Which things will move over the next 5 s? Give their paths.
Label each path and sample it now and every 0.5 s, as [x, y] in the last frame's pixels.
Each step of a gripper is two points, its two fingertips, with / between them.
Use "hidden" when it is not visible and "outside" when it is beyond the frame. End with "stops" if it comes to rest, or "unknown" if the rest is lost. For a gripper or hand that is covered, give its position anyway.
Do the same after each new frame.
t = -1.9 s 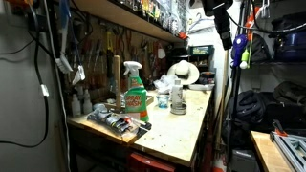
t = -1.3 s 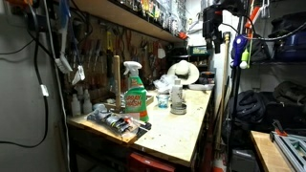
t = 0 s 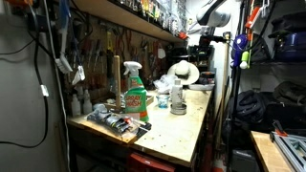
gripper: [205, 61]/[195, 61] [204, 61]/[195, 61] [203, 61]/[194, 61] [203, 63]/[193, 63] [199, 67]/[190, 67] [195, 68]/[187, 68] [194, 69]/[185, 68] [191, 70]/[183, 69] [191, 70]/[184, 69] [188, 69]/[186, 69] [187, 65]/[187, 65]

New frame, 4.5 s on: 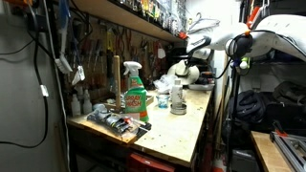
cream wide-brimmed hat: [184, 73] [185, 70] [185, 64] [183, 60] [182, 57] [182, 56] [183, 56] [185, 57] [185, 58] [185, 60] [182, 65]
gripper: [187, 69]/[186, 68] [187, 64]/[187, 64] [186, 59]/[186, 59] [185, 54]/[184, 54] [184, 49]/[183, 49] [183, 48]/[183, 48] [185, 49]/[185, 49] [187, 49]/[187, 49] [187, 49]/[187, 49] [187, 51]/[187, 50] [184, 54]/[184, 54]

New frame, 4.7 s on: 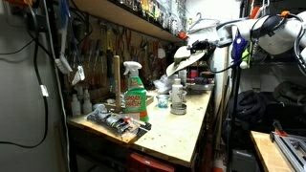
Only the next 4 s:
cream wide-brimmed hat: [185, 60] [180, 67] [178, 74] [178, 79] [177, 82] stops
gripper: [186, 51]/[187, 51] [183, 57]/[183, 56] [183, 65]/[183, 65] [185, 72]/[185, 72] [185, 75]/[186, 73] [190, 67]/[191, 62] [200, 61]/[204, 56] [208, 57]/[215, 51] [210, 56]/[216, 51]

